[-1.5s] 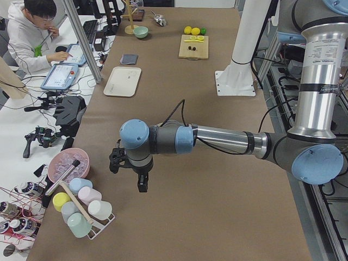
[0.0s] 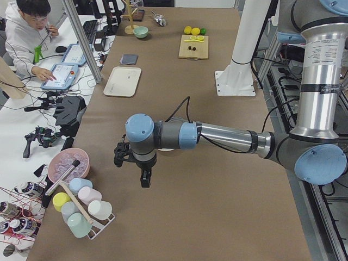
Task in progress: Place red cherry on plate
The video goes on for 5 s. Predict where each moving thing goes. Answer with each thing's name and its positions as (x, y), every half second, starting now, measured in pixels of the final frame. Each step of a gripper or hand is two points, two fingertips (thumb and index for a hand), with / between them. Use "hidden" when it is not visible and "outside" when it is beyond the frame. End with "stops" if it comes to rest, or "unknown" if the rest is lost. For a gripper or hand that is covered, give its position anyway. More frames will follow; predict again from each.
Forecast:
round cream plate: (167, 136) (167, 136) (167, 136) (167, 136) (167, 136) (167, 136) (167, 136) (167, 135) (166, 135) (167, 133) (166, 129)
hand on the left: (50, 78)/(56, 79) (46, 66)/(51, 68) (43, 54)/(46, 56) (39, 42)/(41, 45) (40, 43)/(42, 46) (41, 43)/(42, 47) (42, 44)/(43, 47) stops
hand on the right: (50, 30)/(47, 26) (50, 28)/(47, 25) (51, 27)/(48, 24) (51, 25)/(49, 22) (52, 25)/(50, 22) (52, 25)/(51, 22) (53, 25)/(51, 22) stops
robot's left gripper: (148, 184)/(150, 164) (152, 162)/(155, 144) (158, 157)/(161, 140) (159, 162)/(162, 146) (157, 157)/(160, 142) (157, 154)/(160, 139) (157, 156)/(160, 143) (158, 156)/(160, 145) (160, 152)/(161, 146) (162, 149)/(162, 149) (162, 145)/(162, 144)

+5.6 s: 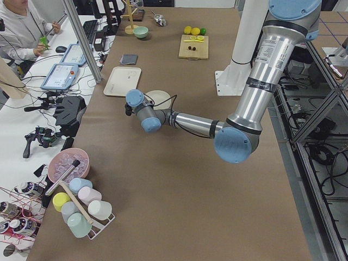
round cream plate: (157, 102) (156, 83) (158, 72) (162, 76) (166, 79) (169, 81) stops
hand on the left: (43, 45)/(46, 47) (43, 45)/(46, 47) (44, 45)/(46, 47) (46, 45)/(48, 48) (48, 45)/(50, 48) (49, 46)/(52, 48) stops
hand on the right: (55, 25)/(54, 23) (58, 26)/(59, 25) (60, 28)/(63, 27) (61, 28)/(65, 28) (63, 29)/(67, 29) (63, 30)/(68, 30) (60, 30)/(65, 30) (60, 30)/(65, 29) (63, 29)/(68, 28) stops
robot's left gripper: (153, 116)/(153, 115) (152, 93)/(152, 92) (157, 86)/(157, 85) (165, 90)/(165, 89) (168, 92)/(168, 90) (168, 95)/(168, 86) (155, 102)/(156, 90) (146, 117)/(148, 104) (145, 128)/(147, 114) (145, 135)/(148, 120) (146, 139)/(148, 124)
robot's right gripper: (160, 4)/outside (159, 7)/(160, 2) (159, 8)/(159, 3) (160, 8)/(160, 3) (160, 8)/(161, 4) (161, 9)/(161, 4) (159, 9)/(159, 5) (163, 13)/(163, 9) (173, 14)/(173, 11) (180, 21)/(179, 16) (184, 32)/(184, 27)

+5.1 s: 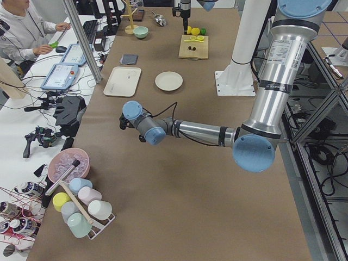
pair of dark red cherries: (192, 48) (192, 48) (192, 48) (192, 48) (191, 48) (190, 47) (188, 46) (181, 43) (174, 40) (174, 53) (174, 69)
robot's left gripper: (146, 139)/(148, 124) (146, 140)/(149, 125) (147, 144)/(149, 129) (147, 145)/(149, 130) (147, 145)/(149, 130) (147, 143)/(149, 128) (147, 142)/(149, 127) (148, 141)/(150, 126) (150, 146)/(152, 130) (155, 151)/(157, 135) (159, 154)/(160, 138)
robot's right gripper: (185, 34)/(184, 28) (187, 42)/(187, 37) (189, 46)/(189, 40) (189, 49)/(189, 44) (189, 49)/(189, 45) (188, 48)/(188, 47) (186, 45)/(186, 44) (177, 33)/(177, 32) (169, 36)/(169, 34) (170, 53)/(170, 51) (170, 71)/(170, 69)

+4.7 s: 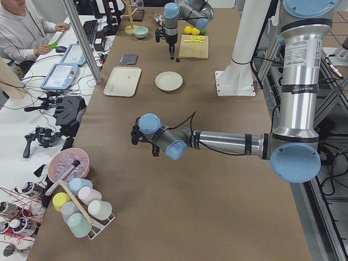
pair of dark red cherries: (175, 59) (174, 74) (173, 77) stops
hand on the left: (49, 46)/(52, 48) (49, 46)/(52, 48) (49, 46)/(52, 48) (49, 46)/(52, 48) (48, 44)/(51, 47) (47, 43)/(50, 46) (48, 44)/(52, 46) (57, 50)/(62, 51) (65, 57)/(73, 56) (63, 64)/(70, 63) (57, 71)/(64, 71)
robot's left gripper: (157, 152)/(158, 136) (160, 155)/(161, 139) (161, 155)/(161, 139) (160, 154)/(161, 138) (161, 152)/(161, 136) (161, 152)/(161, 136) (161, 153)/(161, 137) (161, 164)/(161, 147) (160, 169)/(160, 152) (160, 177)/(160, 159) (164, 181)/(164, 163)
robot's right gripper: (171, 58)/(170, 56) (169, 74)/(169, 72) (168, 78)/(168, 77) (169, 80)/(169, 78) (168, 81)/(168, 73) (168, 68)/(168, 60) (167, 49)/(168, 42) (160, 28)/(161, 21) (155, 10)/(155, 4) (157, 12)/(156, 7) (159, 12)/(157, 7)

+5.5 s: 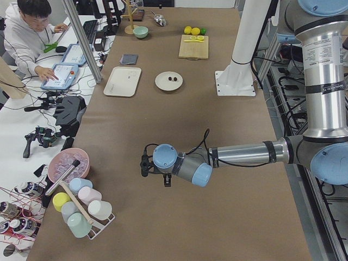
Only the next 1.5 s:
hand on the left: (52, 77)/(58, 79) (50, 76)/(56, 78) (51, 77)/(57, 79) (48, 73)/(52, 75)
robot's left gripper: (167, 181)/(167, 162) (169, 188)/(169, 169) (167, 190)/(167, 171) (165, 188)/(165, 169)
robot's right gripper: (160, 8)/(159, 4) (158, 6)/(157, 2) (157, 3)/outside (156, 0)/outside

